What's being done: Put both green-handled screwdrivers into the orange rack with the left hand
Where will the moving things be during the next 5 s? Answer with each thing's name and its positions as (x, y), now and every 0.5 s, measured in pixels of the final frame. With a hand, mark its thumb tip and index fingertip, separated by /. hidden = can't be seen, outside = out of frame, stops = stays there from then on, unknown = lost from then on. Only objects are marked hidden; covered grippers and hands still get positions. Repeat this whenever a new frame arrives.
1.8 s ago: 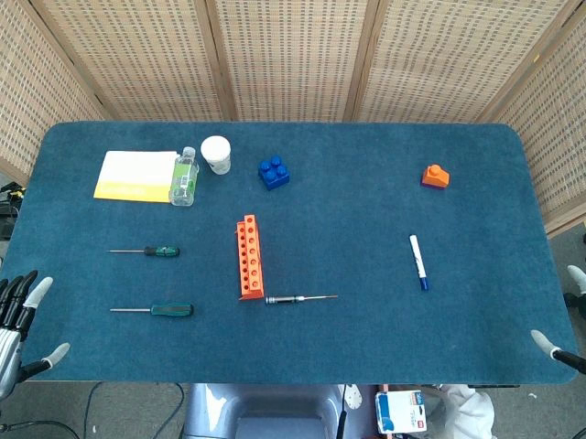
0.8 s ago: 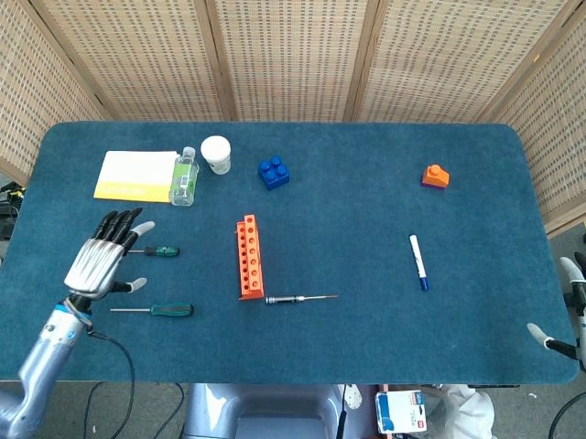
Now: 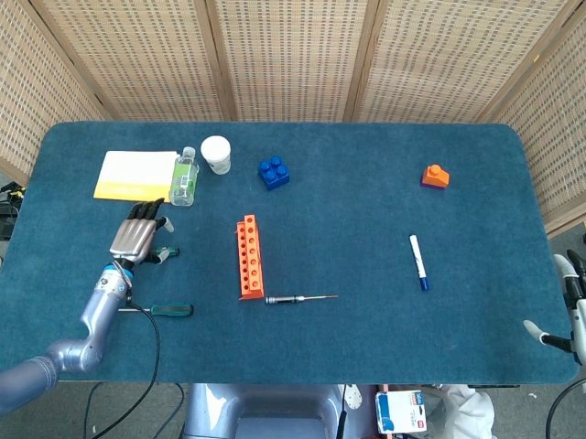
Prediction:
small green-handled screwdriver: (145, 252) (145, 252) (145, 254) (151, 251) (189, 266) (226, 277) (244, 275) (249, 273) (253, 272) stops
left robot hand: (168, 252)/(172, 230) (165, 260)/(168, 241) (166, 261)/(166, 247) (170, 256)/(169, 243) (196, 272)/(196, 257) (224, 285)/(226, 268) (242, 283)/(244, 265) (249, 281)/(249, 263) (253, 278)/(253, 262) stops

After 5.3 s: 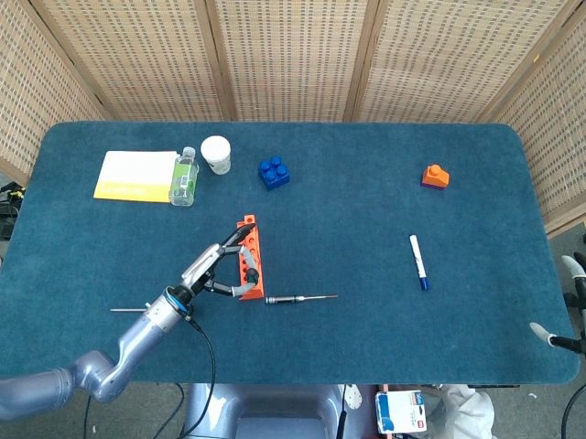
large green-handled screwdriver: (152, 310) (152, 310) (152, 310) (152, 310) (152, 310) (152, 310) (152, 310) (152, 309) (156, 298) (174, 267) (194, 237)
left robot hand: (254, 284)/(254, 268) (250, 283)/(257, 258) (240, 285)/(246, 232) (194, 295)/(203, 240) (163, 321)/(174, 279) (170, 323)/(178, 292) (176, 321)/(182, 299) (179, 318)/(184, 301) (177, 307)/(180, 289) (175, 276)/(178, 257) (189, 243)/(192, 221)

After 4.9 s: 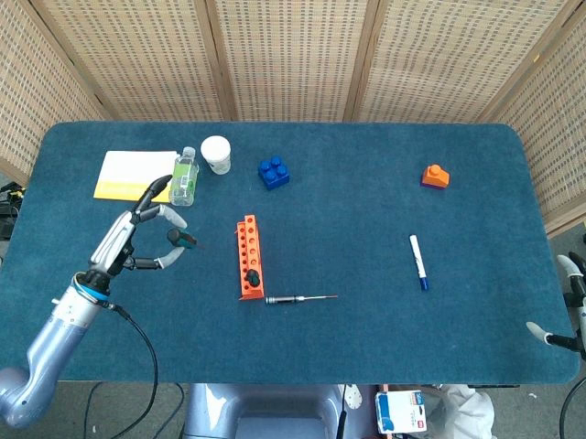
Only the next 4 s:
large green-handled screwdriver: (188, 241) (219, 219) (236, 213) (243, 218) (243, 217) (244, 221) (249, 231) stops
left robot hand: (182, 248)/(186, 226) (215, 223)/(219, 199) (235, 215)/(238, 194) (244, 218)/(246, 198) (244, 217)/(246, 198) (246, 220)/(249, 202) (252, 231)/(253, 213) (251, 233)/(255, 217) (247, 239)/(247, 198)
right robot hand: (527, 323)/(559, 256) (532, 320)/(565, 254) (540, 316)/(576, 252) (541, 316)/(577, 252) (542, 316)/(578, 252) (541, 316)/(577, 252) stops

